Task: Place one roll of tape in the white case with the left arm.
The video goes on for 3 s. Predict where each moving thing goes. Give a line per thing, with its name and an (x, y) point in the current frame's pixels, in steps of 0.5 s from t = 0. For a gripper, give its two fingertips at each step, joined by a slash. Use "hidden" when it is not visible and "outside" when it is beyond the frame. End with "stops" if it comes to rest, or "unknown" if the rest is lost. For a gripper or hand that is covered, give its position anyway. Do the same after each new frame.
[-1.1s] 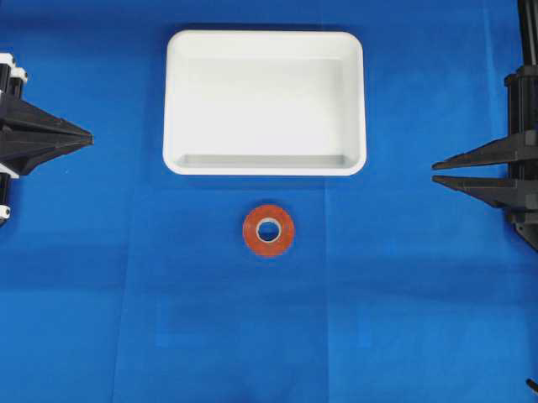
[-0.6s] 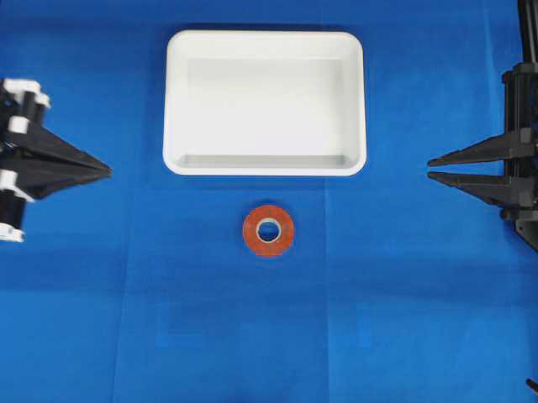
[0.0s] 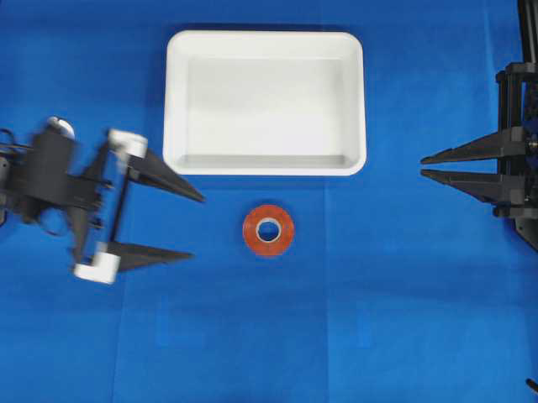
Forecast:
red tape roll: (268, 230) (268, 230) (268, 230) (268, 230) (266, 219) (262, 118) (261, 107)
left gripper: (204, 200)/(194, 256) (255, 228)/(252, 275) (271, 210)/(268, 282) (268, 205)/(265, 258) (267, 193)/(262, 246) (258, 92)/(266, 144) (256, 83)/(267, 133)
right gripper: (420, 161)/(420, 172) (414, 163)/(414, 174) (411, 165)/(411, 175) (407, 167)/(407, 178) (407, 168)/(407, 179) (405, 169)/(405, 179) (403, 170)/(403, 180)

